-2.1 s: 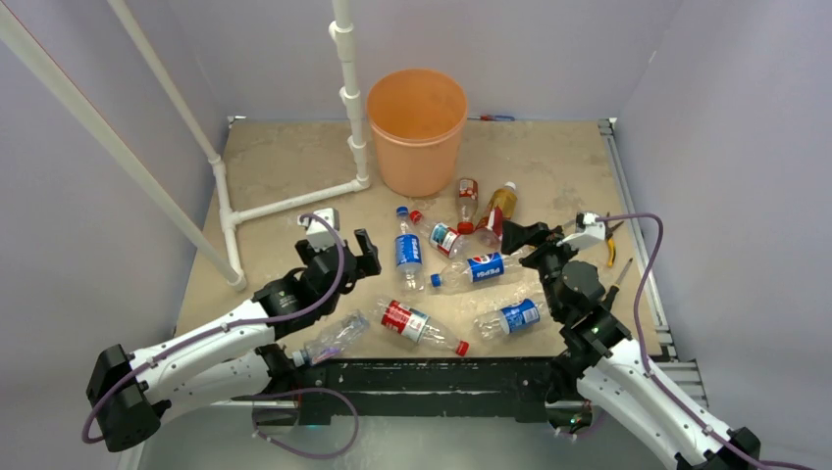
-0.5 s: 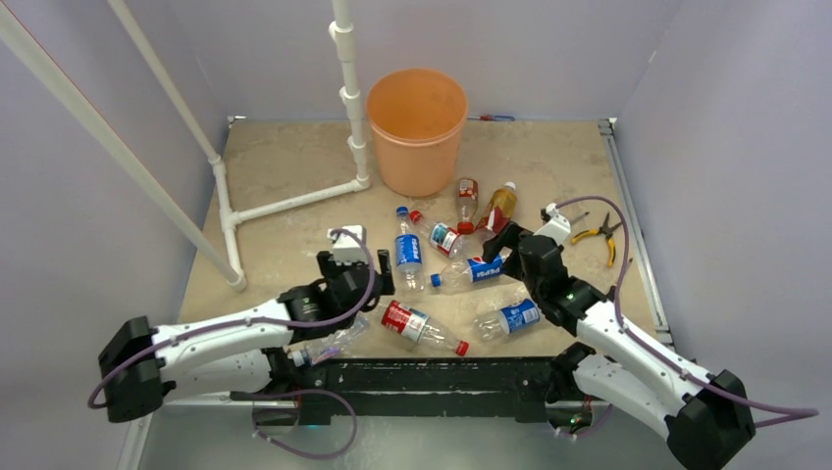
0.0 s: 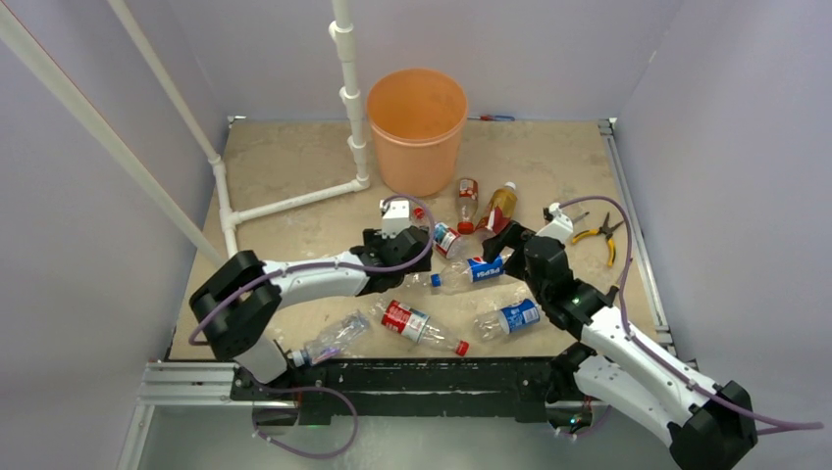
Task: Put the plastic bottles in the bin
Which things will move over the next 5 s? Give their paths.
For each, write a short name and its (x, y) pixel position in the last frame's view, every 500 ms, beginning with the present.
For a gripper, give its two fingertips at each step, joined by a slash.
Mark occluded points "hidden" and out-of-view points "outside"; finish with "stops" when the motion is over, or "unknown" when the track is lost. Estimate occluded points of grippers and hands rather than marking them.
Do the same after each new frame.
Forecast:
small blue-label bottle: (408, 251) (409, 247) (407, 235) (400, 224) (407, 239) (422, 249) (424, 254) (424, 254) (424, 254) (425, 251) (430, 239)
robot's left gripper: (384, 255)/(421, 254) (390, 260)/(424, 260) (399, 258)/(416, 259) (383, 236)/(401, 238) (401, 253)/(413, 264) (420, 269)/(428, 284) (421, 269)/(428, 284) (420, 270)/(428, 285) (419, 269)/(427, 283) (418, 267)/(428, 284) (406, 252)/(426, 276)
robot's right gripper: (486, 242)/(517, 254) (485, 242)/(517, 253) (484, 242)/(516, 251) (467, 225)/(497, 226) (444, 223)/(464, 209) (445, 217)/(462, 201) (439, 209)/(449, 200) (437, 210)/(442, 204) (434, 215)/(442, 206) (436, 215)/(441, 209) (451, 201)/(457, 194)

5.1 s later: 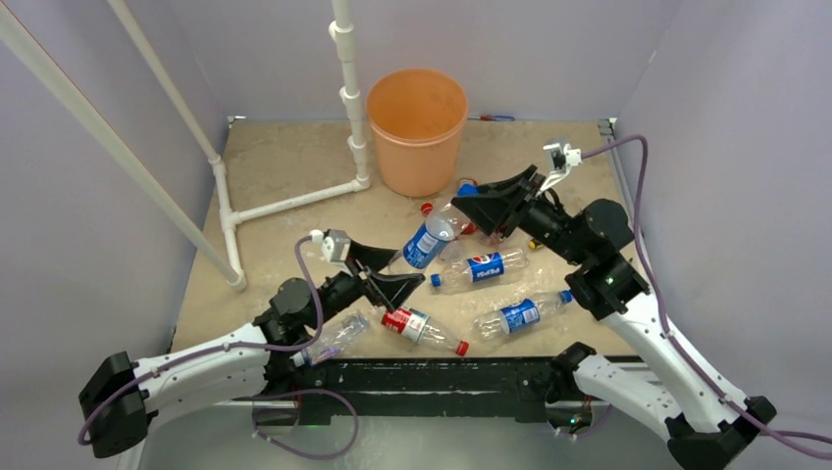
small blue-label bottle: (430, 238) (458, 149) (454, 74) (443, 82) (452, 98) (447, 117) (444, 121) (441, 121) (428, 125) (411, 130) (407, 131)
robot's left gripper: (402, 251)/(422, 274) (378, 245)/(400, 260) (371, 251)/(394, 262) (371, 259)/(396, 270) (370, 261)/(396, 273) (371, 262)/(397, 273) (371, 262)/(397, 273) (371, 263)/(397, 273) (373, 265)/(400, 274) (375, 268)/(404, 272) (384, 266)/(416, 271)
robot's right gripper: (455, 195)/(462, 188) (515, 111)/(526, 110) (481, 44)/(496, 47) (452, 46)/(467, 46) (463, 64)/(476, 64) (453, 88)/(465, 88) (452, 93)/(464, 93) (451, 79)/(473, 80) (477, 58)/(502, 62) (491, 137)/(512, 138) (481, 229)/(502, 235)

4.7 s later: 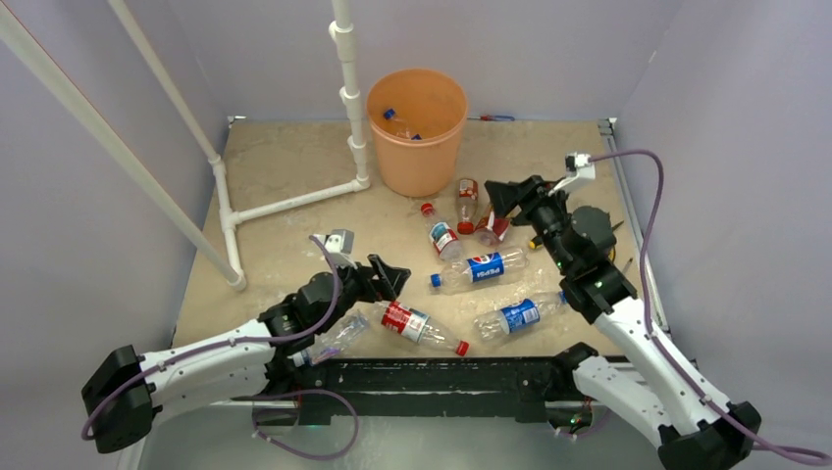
large Pepsi bottle: (480, 270) (480, 270) (480, 270) (480, 270) (480, 269) (480, 265) (481, 261) (481, 257) (476, 237) (464, 218) (461, 216)
robot's left gripper: (377, 267)/(408, 270) (395, 264)/(428, 273) (408, 268)/(440, 280) (418, 268)/(447, 281) (427, 269)/(452, 284) (437, 279)/(458, 293) (450, 289)/(459, 295) (449, 289)/(458, 296) (445, 277)/(453, 285) (435, 264)/(442, 273) (435, 262)/(442, 271)
robot's right gripper: (488, 181)/(508, 182) (488, 238)/(511, 247) (500, 238)/(524, 254) (501, 244)/(522, 262) (499, 243)/(521, 261) (499, 244)/(521, 261) (499, 246)/(522, 262) (500, 239)/(524, 254) (503, 218)/(529, 223) (489, 210)/(506, 208) (467, 200)/(483, 199)

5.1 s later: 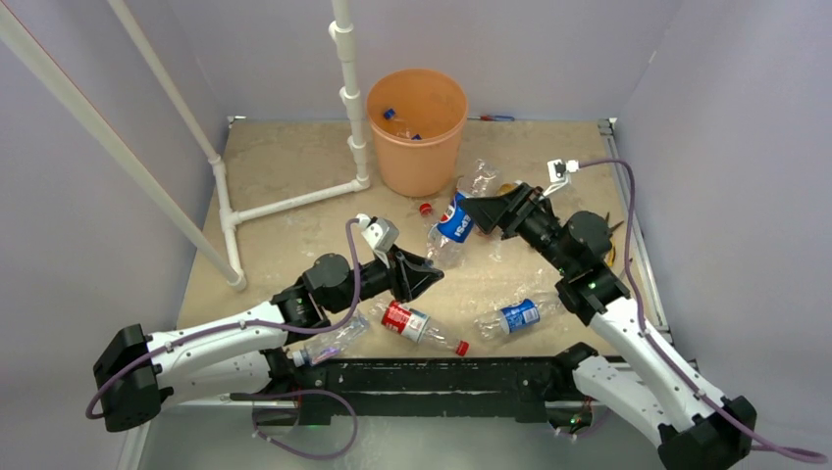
large Pepsi bottle: (460, 216) (461, 217) (462, 217) (465, 216) (468, 215) (466, 213) (471, 208) (477, 211) (483, 215) (498, 212) (497, 213)
robot's left gripper: (435, 263)/(442, 271) (435, 263)/(442, 272) (435, 263)/(442, 272) (417, 251)/(437, 270) (391, 229)/(402, 246) (421, 239)/(423, 250) (433, 235)/(434, 240) (428, 230)/(429, 235) (417, 224)/(418, 229) (430, 213)/(432, 220) (432, 210)/(435, 222)
robot's right gripper: (461, 199)/(477, 199) (454, 195)/(467, 194) (455, 196)/(463, 195) (458, 193)/(462, 191) (478, 195)/(473, 188) (472, 192)/(466, 190) (479, 186)/(472, 184) (489, 202)/(484, 194) (498, 213)/(493, 202) (509, 211)/(506, 199) (513, 212)/(508, 200)

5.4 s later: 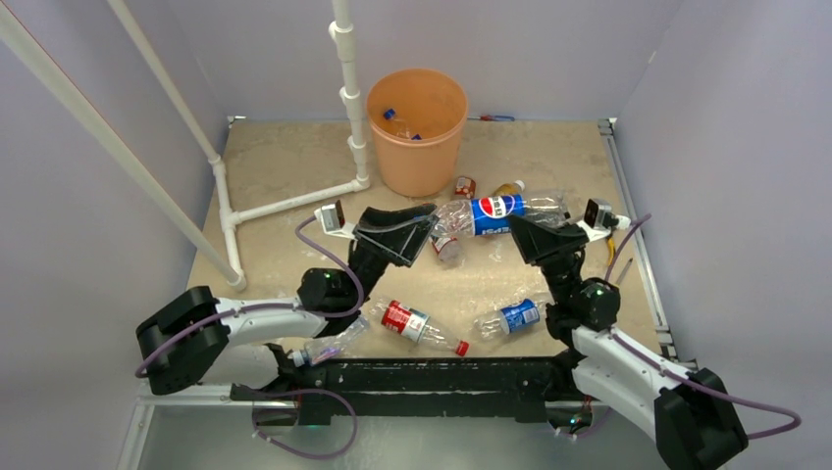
large Pepsi bottle: (497, 214) (488, 211) (475, 206) (464, 200) (458, 188) (451, 177) (460, 153) (452, 183) (453, 222) stops
robot's left gripper: (433, 203)/(435, 215) (445, 197)/(446, 204) (445, 199)/(446, 203) (403, 194)/(407, 203) (405, 204)/(412, 218) (414, 163)/(426, 171) (451, 126)/(467, 133) (439, 150)/(454, 159) (439, 191)/(451, 202) (449, 193)/(461, 204) (447, 183)/(468, 202)
robot's right gripper: (509, 212)/(503, 201) (507, 211)/(501, 200) (508, 214)/(501, 200) (507, 208)/(509, 185) (480, 220)/(492, 190) (499, 206)/(528, 179) (509, 215)/(539, 195) (483, 235)/(511, 202) (448, 230)/(474, 187) (415, 232)/(437, 198) (422, 222)/(439, 199)

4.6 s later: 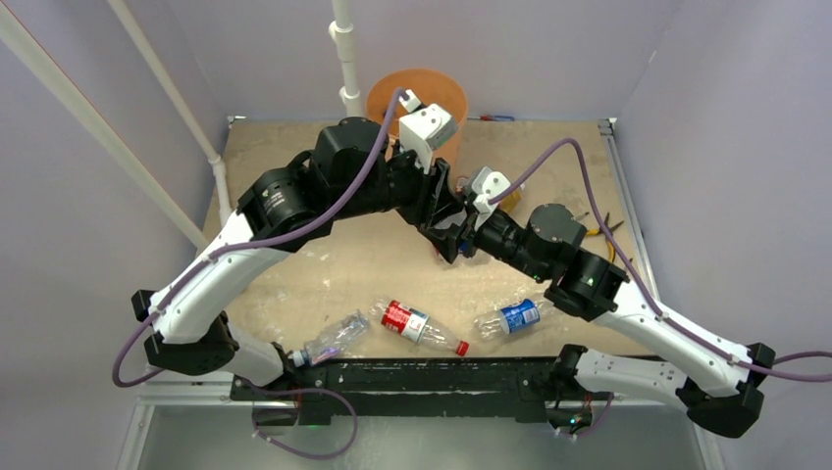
large Pepsi bottle: (455, 232) (456, 226) (458, 208) (463, 177) (464, 178) (459, 175) (449, 175) (453, 186) stops
robot's left gripper: (449, 193)/(461, 204) (440, 175)/(470, 200) (332, 152)/(365, 176) (422, 197)/(448, 242) (445, 195)/(467, 246) (453, 198)/(468, 228) (445, 197)/(461, 226) (445, 204)/(460, 233) stops
robot's right gripper: (418, 225)/(437, 198) (423, 220)/(440, 197) (426, 197)/(444, 178) (439, 155)/(451, 141) (440, 159)/(448, 141) (430, 165)/(437, 146) (447, 165)/(462, 135) (485, 109)/(505, 81) (468, 106)/(482, 94) (470, 112)/(490, 98) (470, 110)/(480, 104)

